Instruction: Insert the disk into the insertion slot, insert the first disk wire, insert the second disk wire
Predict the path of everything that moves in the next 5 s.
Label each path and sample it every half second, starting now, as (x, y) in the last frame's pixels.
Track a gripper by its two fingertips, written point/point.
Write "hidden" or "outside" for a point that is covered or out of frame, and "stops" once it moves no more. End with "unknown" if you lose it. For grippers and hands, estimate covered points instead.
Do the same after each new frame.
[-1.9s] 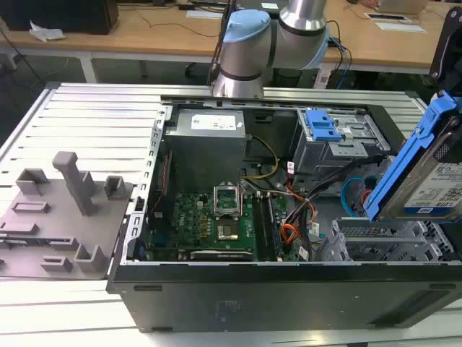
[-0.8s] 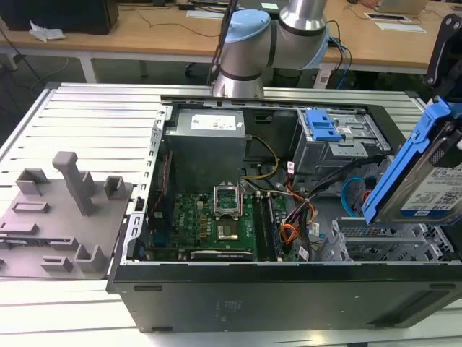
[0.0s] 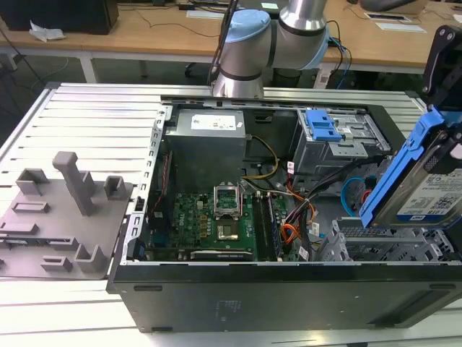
hard disk in blue caddy: (441, 173) (436, 172) (431, 171) (425, 169) (419, 160) (419, 160) (418, 162) (418, 163) (417, 164) stops
gripper: (418, 150)/(432, 170) (408, 156)/(422, 176) (406, 153)/(419, 172) (400, 145)/(413, 164) (395, 138)/(407, 156) (395, 139)/(406, 156) (394, 140)/(405, 157) (393, 141)/(404, 159) (392, 142)/(404, 160) stops

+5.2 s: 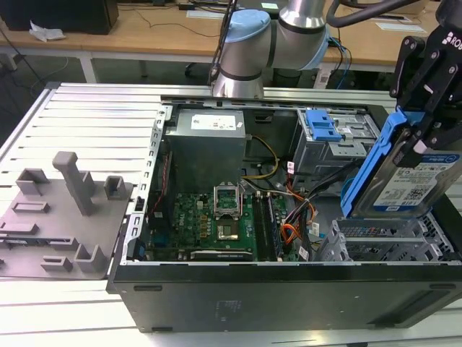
hard disk in blue caddy: (414, 167) (413, 169) (412, 171) (410, 174) (410, 180) (410, 185) (407, 191) (402, 197) (397, 204) (394, 208) (392, 210)
gripper: (390, 146)/(401, 164) (389, 147)/(400, 165) (387, 150)/(398, 168) (385, 154)/(396, 172) (389, 161)/(400, 179) (388, 165)/(399, 184) (385, 169)/(396, 188) (380, 176)/(391, 195) (377, 182)/(386, 201) (372, 189)/(382, 207) (372, 190)/(381, 208)

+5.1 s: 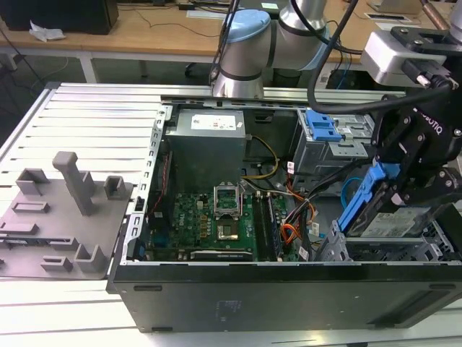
hard disk in blue caddy: (392, 210) (371, 242) (367, 249) stops
gripper: (372, 189)/(381, 208) (372, 190)/(380, 208) (376, 199)/(376, 199) (378, 202)/(378, 202) (381, 208)/(382, 209) (390, 213)/(391, 213) (390, 213)/(391, 213) (390, 213)/(391, 213) (387, 206)/(394, 220) (407, 205)/(415, 218) (402, 188)/(409, 200)

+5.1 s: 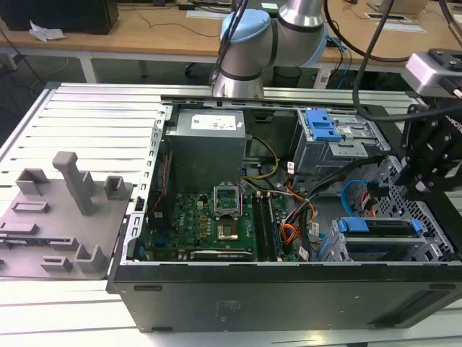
red and orange disk power wire: (370, 199) (370, 199) (370, 199) (370, 199) (368, 200) (369, 201) (372, 204) (377, 209) (380, 211) stops
gripper: (400, 185)/(407, 197) (393, 181)/(400, 192) (380, 184)/(386, 195) (375, 186)/(380, 198) (376, 190)/(378, 194) (376, 190)/(378, 194) (383, 193)/(384, 197) (392, 211)/(394, 215) (393, 215)/(396, 219) stops

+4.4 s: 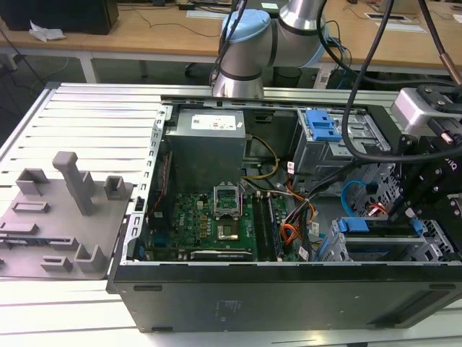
gripper: (394, 216)/(396, 220) (394, 217)/(396, 222) (394, 218)/(397, 222) (395, 217)/(397, 222) (394, 216)/(397, 220) (393, 218)/(395, 222) (392, 216)/(396, 225) (397, 208)/(402, 217) (402, 204)/(403, 204) (392, 204)/(392, 204) (388, 204)/(389, 204)

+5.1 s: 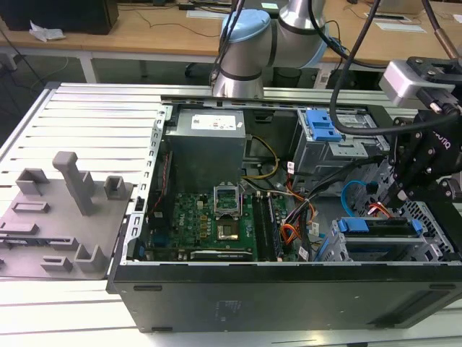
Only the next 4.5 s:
gripper: (388, 204)/(389, 204) (385, 198)/(392, 210) (384, 194)/(394, 214) (391, 193)/(402, 212) (389, 186)/(400, 205) (386, 181)/(396, 199) (384, 176)/(393, 194) stops

